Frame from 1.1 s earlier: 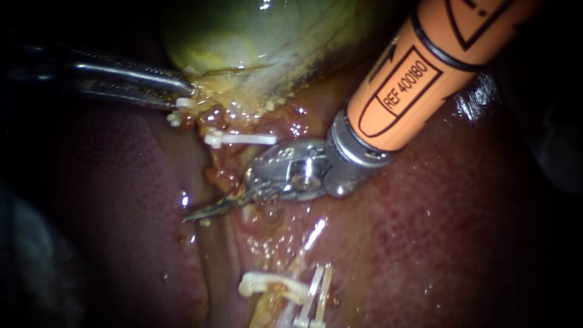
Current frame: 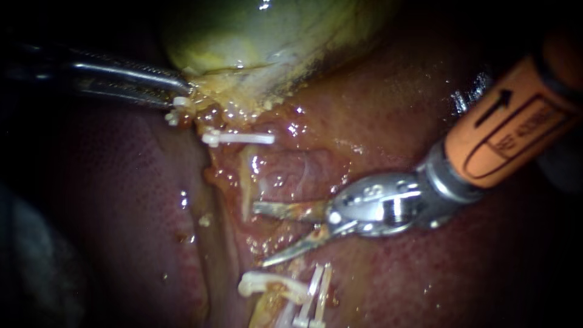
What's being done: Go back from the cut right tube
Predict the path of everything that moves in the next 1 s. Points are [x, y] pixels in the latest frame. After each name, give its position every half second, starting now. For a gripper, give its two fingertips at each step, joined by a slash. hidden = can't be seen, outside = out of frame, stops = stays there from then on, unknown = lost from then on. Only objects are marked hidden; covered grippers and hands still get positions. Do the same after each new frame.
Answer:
left gripper: [195, 90]/[187, 108] [195, 90]/[187, 108] [210, 102]/[200, 119]
right gripper: [253, 208]/[262, 265] [351, 169]/[353, 231] [357, 167]/[358, 227]

